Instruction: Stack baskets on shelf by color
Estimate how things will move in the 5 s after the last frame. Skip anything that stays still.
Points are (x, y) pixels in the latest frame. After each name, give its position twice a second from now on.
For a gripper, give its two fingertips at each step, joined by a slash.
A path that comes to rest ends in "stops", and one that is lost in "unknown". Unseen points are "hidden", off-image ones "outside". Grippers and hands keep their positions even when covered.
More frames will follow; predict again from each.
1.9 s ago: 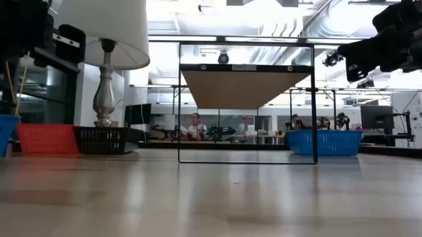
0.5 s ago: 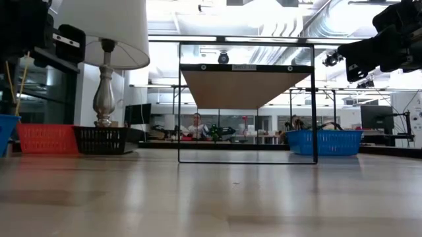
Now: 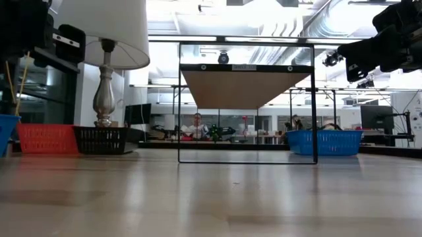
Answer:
robot's right gripper: (339, 51)/(339, 51) (339, 51)/(339, 51) (339, 51)/(339, 51) (339, 51)/(339, 51) (339, 51)/(339, 51) (340, 51)/(339, 51) (339, 51)/(339, 51) (330, 31)/(330, 31) (320, 57)/(320, 57) (339, 99)/(346, 97) (346, 123)/(362, 119)

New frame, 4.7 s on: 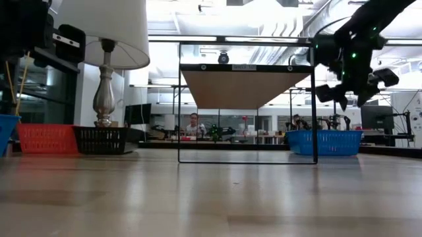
red plastic basket: hidden hidden hidden (324, 129) (308, 102) (291, 75) (254, 67) hidden hidden hidden hidden
robot's right gripper: (344, 110)/(357, 107) (348, 130)/(364, 125) (354, 138)/(369, 134) (359, 134)/(360, 134) (352, 111)/(352, 111) (321, 73)/(321, 73) (273, 62)/(273, 62) (252, 78)/(252, 78) (257, 84)/(257, 84) (254, 82)/(259, 84) (257, 67)/(268, 70)

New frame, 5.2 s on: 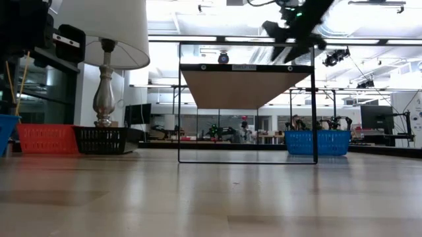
red plastic basket: hidden hidden hidden hidden hidden hidden (418, 145) (410, 145) stops
robot's right gripper: (273, 61)/(284, 63) (337, 59)/(346, 64) (421, 48)/outside outside outside outside outside (389, 92)/(408, 93) outside outside outside

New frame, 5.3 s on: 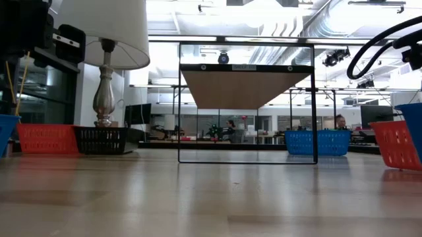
red plastic basket: (404, 145) (400, 118) hidden hidden hidden (256, 20) (243, 52) (267, 78) (292, 104) (315, 134) (335, 140)
blue plastic basket: (318, 143) (318, 143) (318, 143) (318, 143) (318, 143) (318, 143) (318, 143) (316, 139) (314, 135) (321, 142) (326, 143)
robot's right gripper: outside outside (413, 22)/(413, 22) outside outside outside (244, 28)/(244, 28) (243, 27)/(243, 27) (240, 26)/(240, 26) (250, 11)/(250, 11) (310, 57)/(316, 57)

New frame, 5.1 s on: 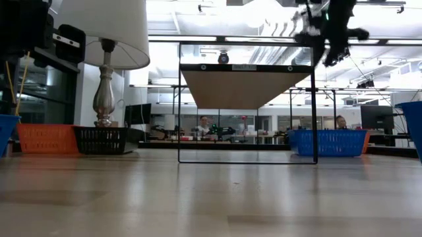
red plastic basket: (340, 142) (340, 142) (340, 142) (340, 142) (337, 132) (322, 98) (282, 54) (247, 51) (240, 69) (237, 70) (238, 72)
robot's right gripper: (316, 69)/(325, 68) (340, 114)/(358, 112) (355, 130)/(374, 127) (357, 139)/(374, 137) (363, 139)/(364, 139) (350, 98)/(350, 98) (299, 59)/(299, 59) (251, 55)/(251, 55) (255, 74)/(255, 74) (254, 74)/(254, 74) (257, 77)/(257, 77)

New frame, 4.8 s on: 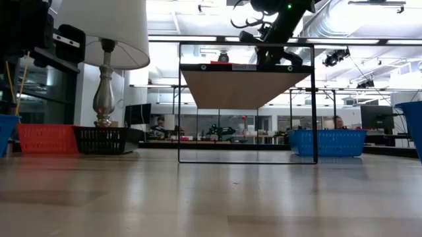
robot's right gripper: (256, 76)/(256, 76) (256, 76)/(258, 77) (268, 42)/(275, 45) (270, 30)/(272, 33) (248, 59)/(248, 59) (227, 60)/(227, 60) (220, 90)/(220, 90) (211, 82)/(211, 82) (239, 51)/(239, 51) (282, 38)/(282, 38) (298, 27)/(298, 27)

